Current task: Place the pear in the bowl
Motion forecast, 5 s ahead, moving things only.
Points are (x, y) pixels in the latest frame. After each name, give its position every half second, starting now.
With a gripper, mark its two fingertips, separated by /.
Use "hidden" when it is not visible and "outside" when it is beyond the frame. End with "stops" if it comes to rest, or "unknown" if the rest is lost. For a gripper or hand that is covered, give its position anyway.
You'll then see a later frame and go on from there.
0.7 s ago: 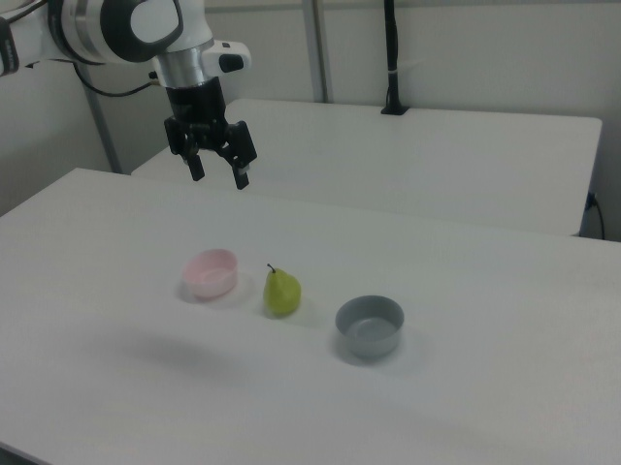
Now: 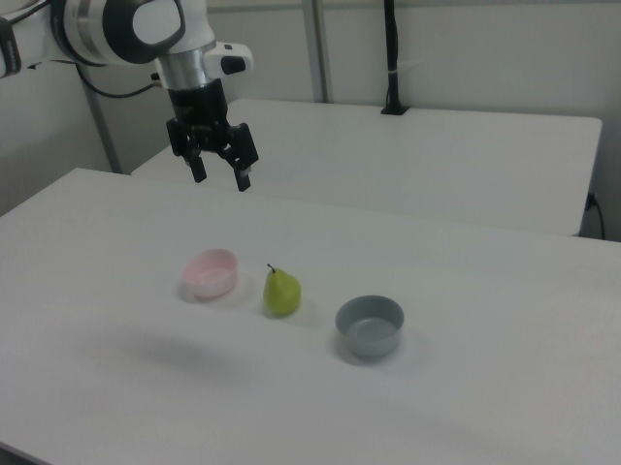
green pear: (282, 292) (282, 292) (282, 292) (282, 292) (281, 292) (282, 286) (271, 271) (239, 243) (220, 234) (217, 249) (214, 263)
gripper: (245, 189)/(205, 181) (275, 215)/(236, 206) (294, 263)/(255, 254) (303, 294)/(265, 286) (299, 296)/(261, 288) (295, 296)/(267, 291) (290, 270)/(262, 265) (259, 236)/(231, 232) (211, 239)/(185, 234) (216, 255)/(191, 250) (220, 265)/(194, 260)

